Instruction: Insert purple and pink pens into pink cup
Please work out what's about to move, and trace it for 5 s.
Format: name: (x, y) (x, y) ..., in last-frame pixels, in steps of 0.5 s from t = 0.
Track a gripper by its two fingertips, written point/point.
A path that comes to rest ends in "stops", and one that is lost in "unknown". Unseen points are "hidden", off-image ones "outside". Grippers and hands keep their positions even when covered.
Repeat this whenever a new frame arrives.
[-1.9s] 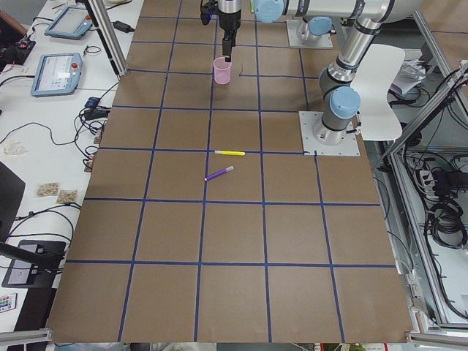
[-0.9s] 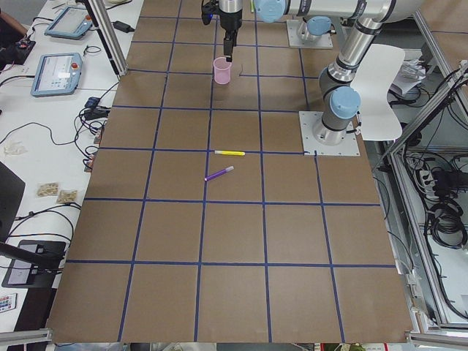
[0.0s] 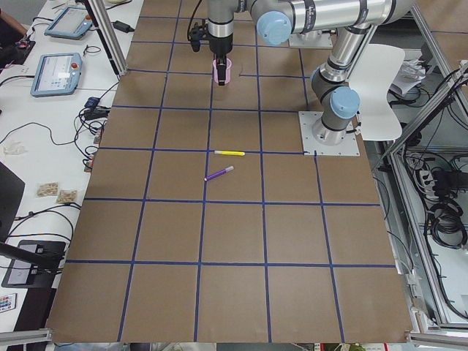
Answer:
purple pen: (219, 173) (219, 173) (219, 173) (219, 173) (219, 173) (219, 173) (218, 173) (214, 170) (208, 161) (200, 146) (196, 131)
pink pen: hidden hidden hidden (231, 3) (226, 4) (216, 15) (207, 26) (212, 38) (215, 48) (216, 53) hidden
left gripper: (222, 86)/(222, 80) (219, 118)/(217, 113) (216, 151)/(213, 145) (214, 177)/(210, 170) (213, 183)/(208, 176) (212, 182)/(208, 176) (211, 181)/(208, 176) (206, 177)/(204, 172) (198, 167)/(197, 163) (190, 151)/(189, 146) (186, 135)/(185, 131)
right gripper: outside outside outside (224, 5)/(223, 2) (219, 6)/(219, 3) (209, 15)/(209, 12) (200, 25)/(201, 21) (205, 35)/(207, 32) (209, 43)/(210, 40) (210, 46)/(212, 43) (212, 46)/(214, 42)

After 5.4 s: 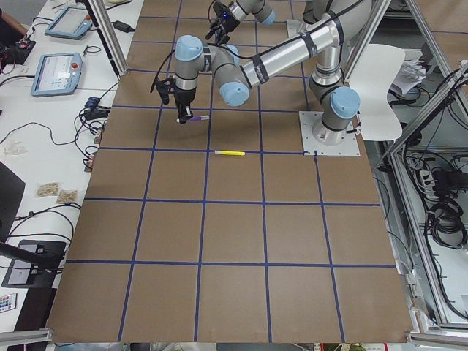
purple pen: (193, 119) (197, 90) (202, 62) (208, 58) (214, 60) (217, 61) (220, 63) stops
left gripper: (183, 123)/(182, 118) (188, 92)/(187, 88) (192, 60)/(192, 57) (198, 57)/(198, 53) (204, 58)/(204, 54) (209, 58)/(209, 55) (212, 58)/(212, 54) (216, 58)/(216, 54) (210, 52)/(211, 47) (210, 63)/(210, 58) (210, 72)/(210, 67)

